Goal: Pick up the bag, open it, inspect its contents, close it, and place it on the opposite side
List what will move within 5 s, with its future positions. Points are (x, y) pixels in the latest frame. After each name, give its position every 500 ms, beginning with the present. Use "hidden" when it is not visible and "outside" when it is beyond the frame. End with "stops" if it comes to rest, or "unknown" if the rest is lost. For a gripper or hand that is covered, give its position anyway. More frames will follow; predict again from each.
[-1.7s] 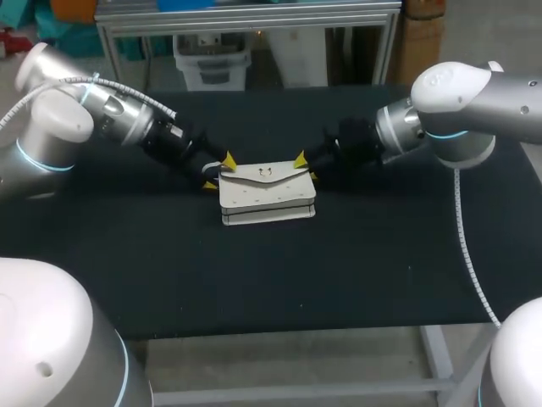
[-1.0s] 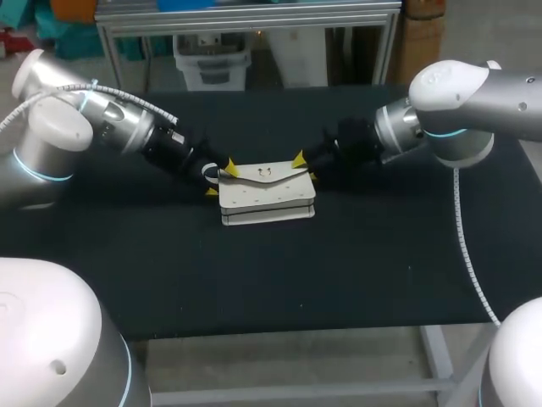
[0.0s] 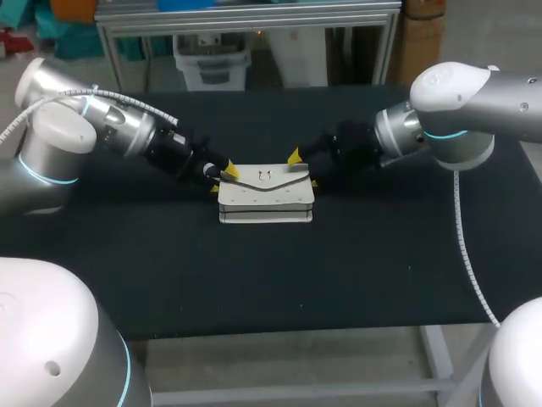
robot's left gripper: (228, 180) (227, 179) (225, 180) (228, 177) (228, 179) (231, 178) (225, 177) (223, 179) (228, 178) (226, 177) (217, 174)
robot's right gripper: (301, 173) (302, 172) (303, 174) (303, 174) (303, 173) (304, 171) (308, 169) (308, 169) (301, 173) (302, 169) (312, 167)

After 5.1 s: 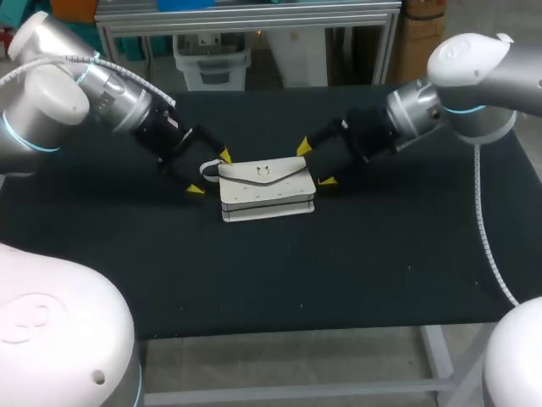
small white handbag: (266, 188) (266, 188) (267, 186) (268, 184) (286, 177) (305, 169) (334, 157) (363, 150) (375, 147) (397, 138) (422, 129)
robot's left gripper: (212, 173) (189, 164) (177, 160) (169, 159) (163, 156) (163, 153) (139, 143) (132, 139) (133, 139) (122, 133) (118, 130)
robot's right gripper: (314, 167) (311, 173) (305, 178) (312, 172) (336, 168) (336, 168) (379, 147) (414, 143) (418, 139) (457, 124) (487, 118)

